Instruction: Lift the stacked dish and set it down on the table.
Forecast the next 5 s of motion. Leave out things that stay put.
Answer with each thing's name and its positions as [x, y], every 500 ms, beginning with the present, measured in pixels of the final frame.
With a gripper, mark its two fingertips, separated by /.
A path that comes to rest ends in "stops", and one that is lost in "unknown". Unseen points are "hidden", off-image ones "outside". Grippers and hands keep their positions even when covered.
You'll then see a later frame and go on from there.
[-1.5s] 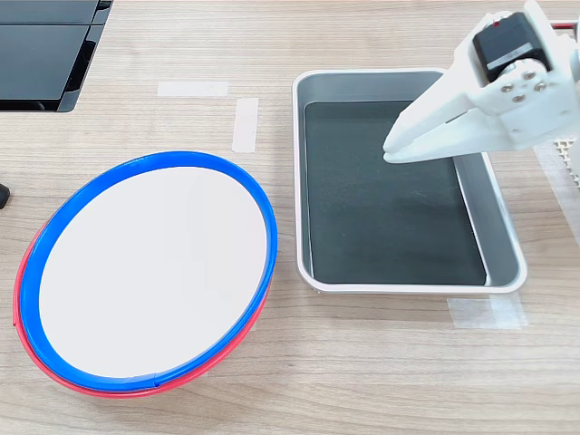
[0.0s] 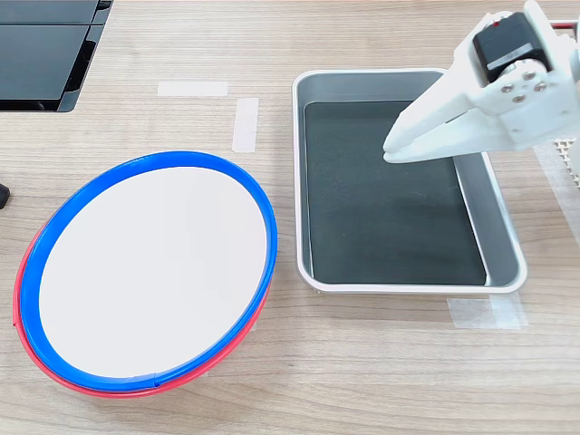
white bowl with blue rim: [150, 271] [150, 271] [150, 271] [148, 271] [142, 270] [136, 269] [116, 256] [125, 54] [175, 33] [177, 75] [178, 95]
gripper: [383, 116]/[383, 117] [361, 136]/[368, 141] [259, 181]/[283, 180] [246, 204]/[267, 201] [231, 225]/[250, 222] [226, 227]/[228, 226] [211, 193]/[212, 193] [215, 46]/[216, 46] [240, 29]/[241, 30] [238, 74]/[238, 75] [240, 98]/[240, 99]

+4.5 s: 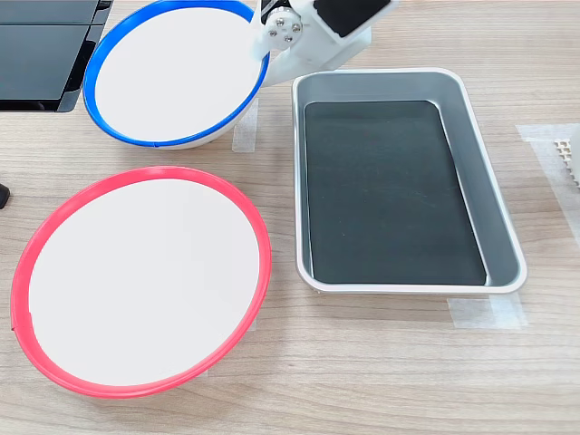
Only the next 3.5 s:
white bowl with blue rim: [177, 75] [178, 95] [180, 98] [182, 99] stops
gripper: [238, 74]/[238, 75] [240, 98]/[240, 99] [244, 103]/[260, 110] [271, 72]/[288, 79] [312, 17]/[312, 18] [362, 87]/[362, 87] [382, 108]/[382, 108] [382, 109]/[382, 109]

